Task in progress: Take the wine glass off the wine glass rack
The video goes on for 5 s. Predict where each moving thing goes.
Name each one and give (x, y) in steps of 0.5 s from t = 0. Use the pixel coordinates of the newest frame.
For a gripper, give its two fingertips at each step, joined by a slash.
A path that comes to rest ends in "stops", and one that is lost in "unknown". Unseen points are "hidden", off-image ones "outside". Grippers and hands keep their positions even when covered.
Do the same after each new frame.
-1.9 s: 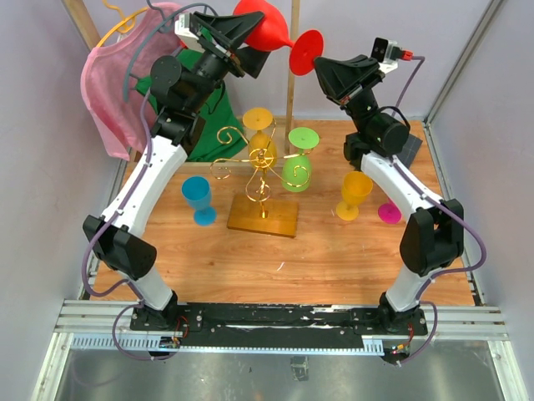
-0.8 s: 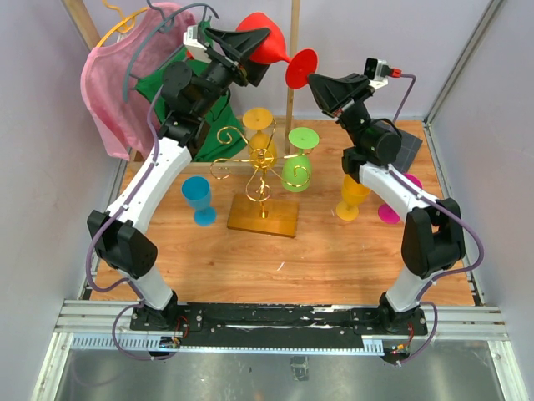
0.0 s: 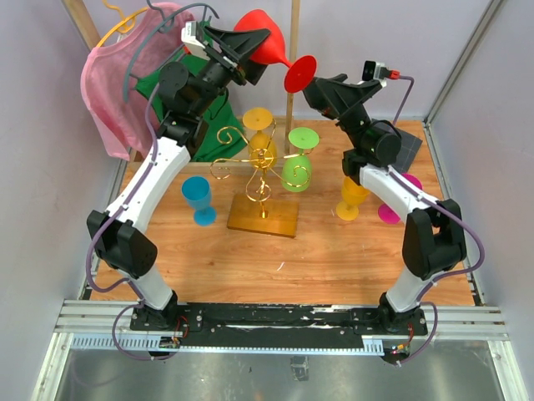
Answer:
red wine glass: (271, 46) (243, 41) (201, 69) (176, 106) (153, 126) (150, 152) (149, 171) (153, 178) (159, 186) (162, 193) (164, 198)
robot's left gripper: (273, 50)/(267, 29) (244, 43)/(240, 25) (201, 66)/(211, 63) (163, 98)/(187, 101) (141, 123)/(170, 129) (122, 140)/(152, 143) (136, 171)/(163, 172) (139, 175)/(165, 176) (147, 182)/(172, 186) (150, 187)/(175, 192) (152, 192)/(176, 197)
robot's right gripper: (318, 79)/(298, 74) (340, 88)/(321, 82) (366, 94)/(369, 97) (377, 112)/(394, 117) (379, 114)/(397, 120) (378, 117)/(395, 123) (374, 126)/(390, 133) (373, 130)/(389, 136) (372, 135)/(388, 141) stops

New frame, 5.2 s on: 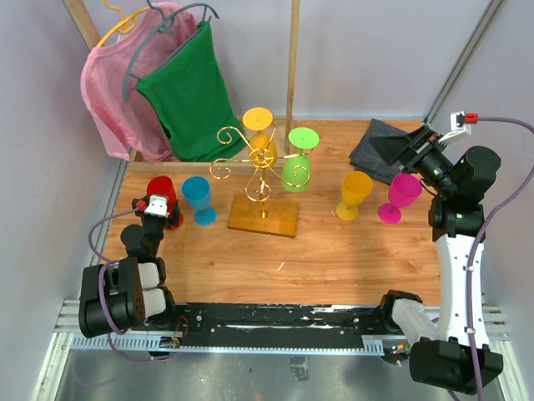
robot's left gripper: (152, 194)/(176, 198) (149, 193)/(178, 199) (146, 190)/(176, 197) (144, 192)/(174, 197) (144, 188)/(174, 194) (141, 182)/(171, 188) (141, 176)/(172, 183) (134, 158)/(168, 166) (121, 117)/(153, 120) (144, 114)/(151, 101) (150, 113)/(152, 98)
robot's right gripper: (372, 138)/(388, 143) (372, 138)/(388, 144) (372, 139)/(388, 144) (371, 139)/(387, 145) (371, 140)/(387, 145) (371, 139)/(387, 145) (369, 139)/(384, 145) (368, 122)/(380, 132) (354, 113)/(360, 128) (340, 116)/(342, 126) (327, 133)/(329, 141)

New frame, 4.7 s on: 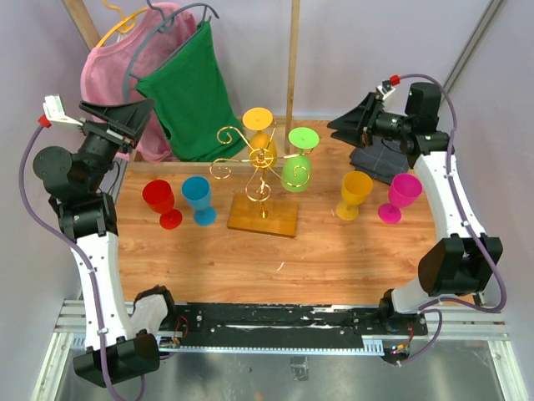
robot's left gripper: (148, 113)/(151, 98) (151, 114)/(153, 99) (153, 116)/(156, 101) (159, 120)/(162, 105) (164, 123)/(170, 109) (171, 124)/(178, 112) (181, 124)/(190, 113) (189, 125)/(203, 116) (191, 127)/(207, 120) (194, 127)/(211, 121) (196, 128)/(213, 121)
robot's right gripper: (328, 126)/(331, 134) (320, 137)/(323, 144) (316, 139)/(318, 145) (313, 135)/(314, 140) (312, 136)/(313, 137) (311, 134)/(311, 135) (313, 138)/(313, 138) (314, 143)/(314, 143) (315, 142)/(315, 143) (313, 143)/(313, 144) (305, 137)/(305, 138)

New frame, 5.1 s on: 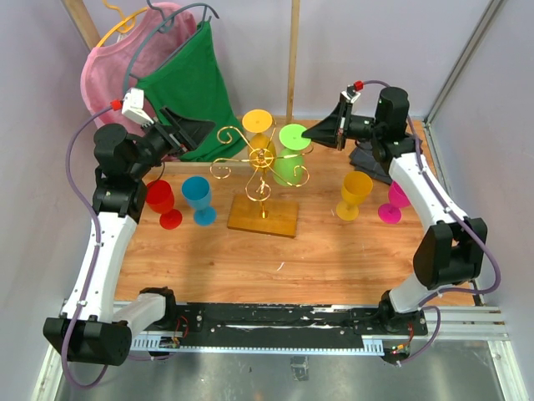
green wine glass: (291, 156) (288, 150) (299, 141) (333, 124) (361, 94) (367, 50) (340, 29) (307, 27) (288, 30) (269, 38) (251, 45)
robot's left gripper: (196, 128)/(213, 121) (196, 126)/(213, 120) (195, 124)/(212, 118) (195, 120)/(212, 115) (191, 117)/(206, 107) (185, 91)/(186, 74) (225, 77)/(215, 52) (239, 60)/(224, 34) (245, 64)/(234, 37) stops
robot's right gripper: (303, 135)/(303, 136) (298, 128)/(298, 128) (310, 121)/(310, 122) (351, 111)/(351, 112) (385, 79)/(384, 80) (407, 42)/(407, 42) (372, 34)/(371, 34) (333, 46)/(333, 46) (322, 48)/(321, 48) (295, 56)/(294, 56) (289, 62)/(288, 62)

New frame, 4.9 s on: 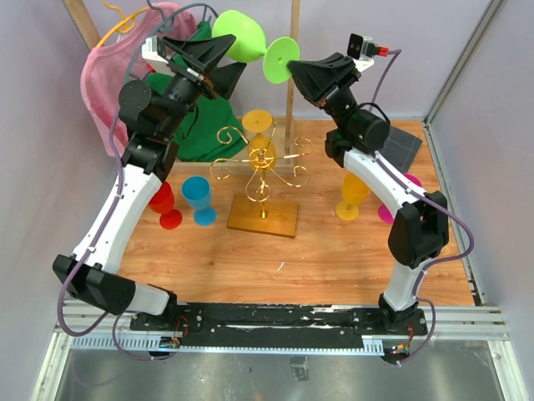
green wine glass: (252, 44) (247, 49) (245, 53) (244, 53) (245, 50) (245, 52) (240, 49) (212, 43) (168, 44) (123, 61) (98, 88)
robot's left gripper: (244, 61)/(232, 34) (247, 57)/(235, 30) (244, 56)/(233, 28) (242, 54)/(232, 27) (241, 48)/(230, 20) (238, 45)/(229, 22) (237, 43)/(228, 21) (213, 30)/(203, 9) (156, 30)/(148, 12) (109, 40)/(110, 30) (74, 64)/(92, 65)
robot's right gripper: (289, 62)/(288, 61) (282, 68)/(281, 67) (280, 72)/(279, 72) (277, 76)/(276, 76) (277, 77)/(276, 77) (278, 80)/(275, 79) (284, 88)/(267, 83) (304, 90)/(283, 82) (336, 88)/(317, 79) (334, 89)/(317, 82) (334, 89)/(320, 83)

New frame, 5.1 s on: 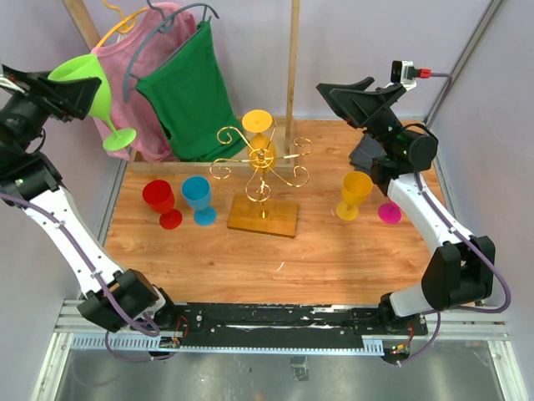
green wine glass: (93, 96) (110, 134) (131, 163) (151, 188) (166, 200) (182, 213) (195, 220) (203, 220) stops
robot's left gripper: (74, 71)/(96, 76) (96, 111)/(121, 119) (118, 140)/(144, 150) (142, 168)/(164, 180) (170, 184)/(186, 202) (188, 196)/(200, 215) (195, 204)/(206, 224) (203, 203)/(215, 222) (203, 205)/(216, 225) (202, 205)/(216, 225) (203, 202)/(217, 220)
robot's right gripper: (333, 89)/(319, 84) (331, 88)/(317, 84) (324, 95)/(313, 92) (317, 102)/(309, 100) (311, 113)/(307, 113) (308, 124)/(307, 122) (300, 134)/(301, 132) (300, 138)/(302, 136) (301, 142)/(303, 139) stops

